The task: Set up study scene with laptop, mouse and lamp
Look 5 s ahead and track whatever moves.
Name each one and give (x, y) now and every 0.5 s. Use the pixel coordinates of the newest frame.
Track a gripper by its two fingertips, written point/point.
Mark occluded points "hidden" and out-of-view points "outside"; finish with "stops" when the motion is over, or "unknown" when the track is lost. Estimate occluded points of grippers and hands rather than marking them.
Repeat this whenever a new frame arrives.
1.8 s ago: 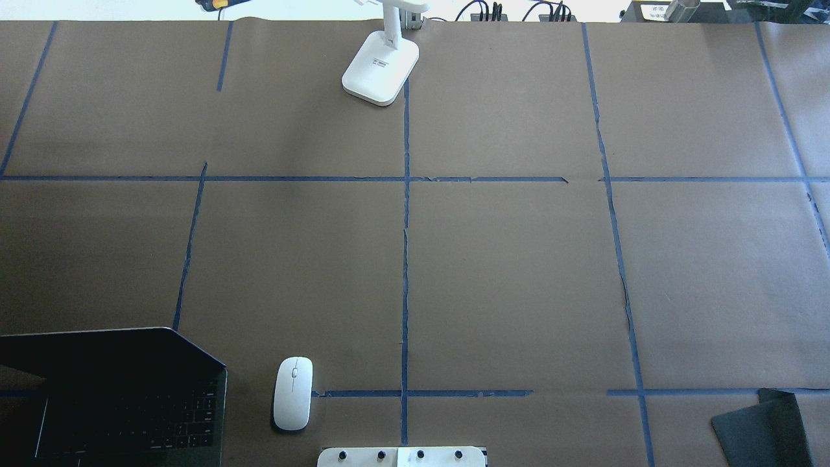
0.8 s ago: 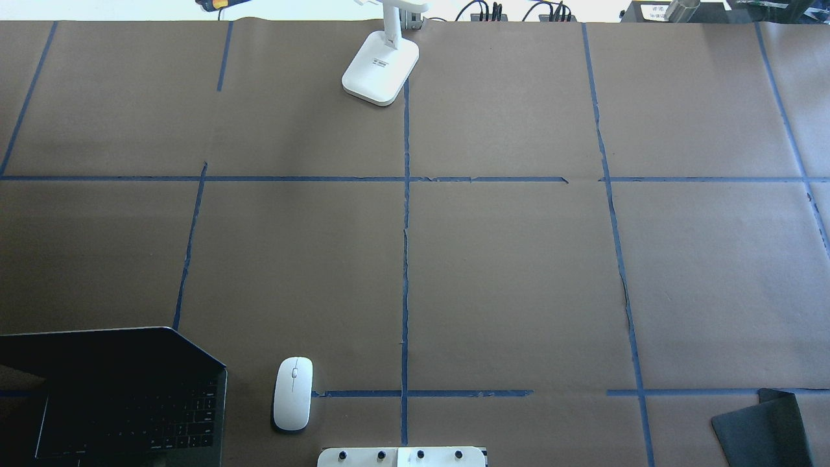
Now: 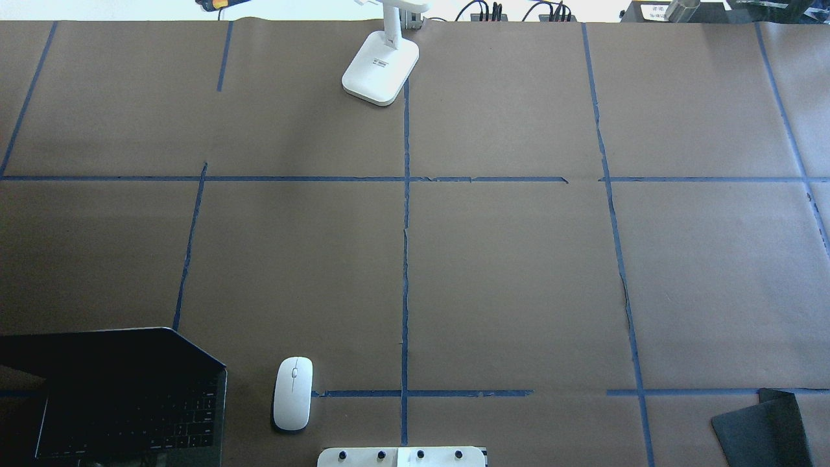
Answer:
open grey laptop: (119, 407) (119, 407) (119, 407) (119, 407) (119, 407) (121, 401) (126, 382) (150, 297) (203, 214) (263, 154) (287, 135)
robot's left gripper: outside (20, 168)/(34, 212) (88, 252)/(84, 306) (101, 306)/(93, 360) (99, 325)/(90, 372) (89, 327)/(88, 331) (86, 307)/(85, 309) (111, 222)/(110, 224) (194, 129)/(193, 131) (264, 66)/(264, 68) (295, 52)/(295, 54)

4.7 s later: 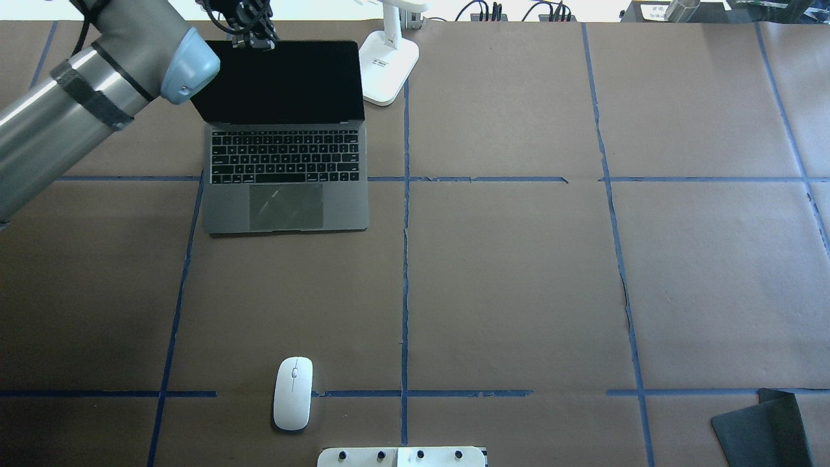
robot's left gripper: (280, 55)/(279, 58) (303, 55)/(302, 60) (301, 39)/(299, 66) (216, 56)/(214, 90) (116, 66)/(119, 114) (11, 90)/(31, 127) outside outside stops
robot's right gripper: outside outside outside outside outside outside outside outside outside (828, 370)/outside (826, 385)/outside

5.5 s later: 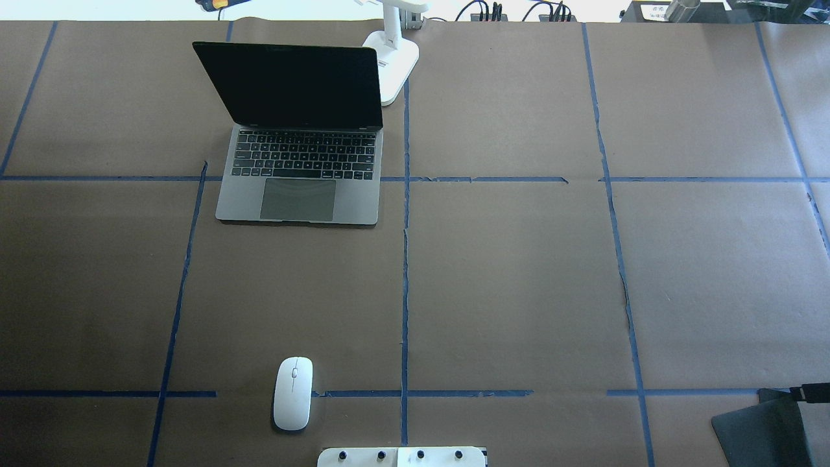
dark grey mouse pad: (764, 435) (764, 435) (762, 435) (741, 430) (677, 390) (573, 309) (474, 226) (433, 187) stops
robot's left gripper: outside outside outside outside outside outside outside outside outside outside (43, 172)/(87, 185)
robot's right gripper: (800, 399)/outside (784, 414)/(824, 411) (782, 415)/(804, 413) (773, 406)/(774, 406) (696, 354)/(697, 354) (602, 274)/(603, 274) (498, 190)/(498, 190) (452, 149)/(453, 149) (446, 145)/(452, 148) (450, 134)/(490, 148) (524, 128)/(571, 132)

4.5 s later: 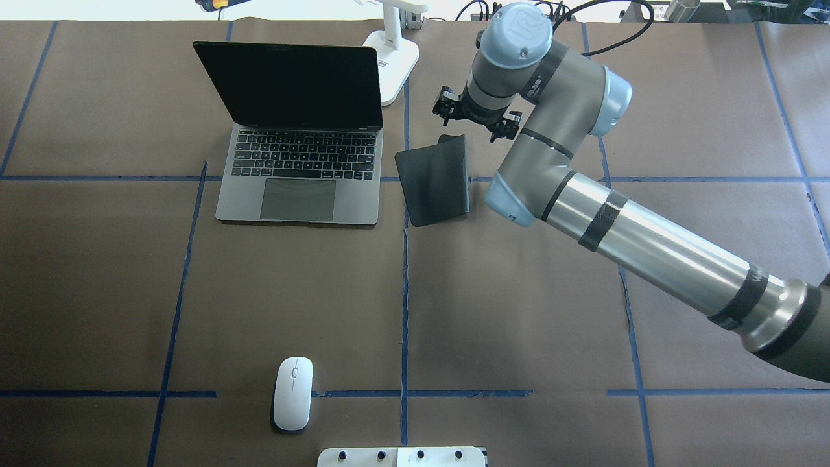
robot's left gripper: outside (49, 175)/(94, 188) (162, 237)/(211, 244) (234, 330)/(284, 335) (242, 397)/(296, 402) (261, 414)/(315, 417) (265, 409)/(318, 412) (265, 410)/(318, 412) (268, 410)/(316, 413) (272, 411)/(314, 413) (275, 407)/(313, 409)
robot's right gripper: (452, 134)/(493, 147) (530, 128)/(577, 132) (673, 145)/(724, 134) outside outside outside stops

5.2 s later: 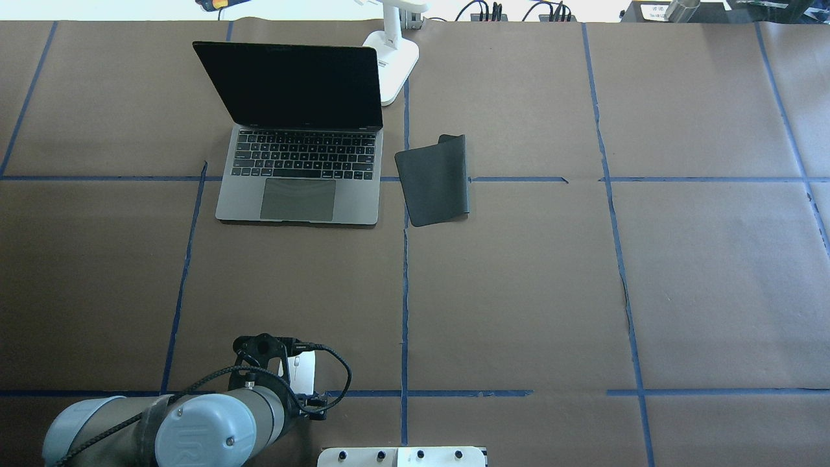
white computer mouse: (296, 381) (336, 315) (377, 249) (428, 192) (446, 178) stops
robot's left gripper: (279, 399)/(314, 401) (313, 341)/(347, 340) (363, 267)/(396, 264) (413, 205)/(444, 201) (431, 191)/(460, 189) (425, 184)/(470, 183) (377, 204)/(426, 203) (241, 211)/(293, 224) (22, 175)/(71, 199) outside outside

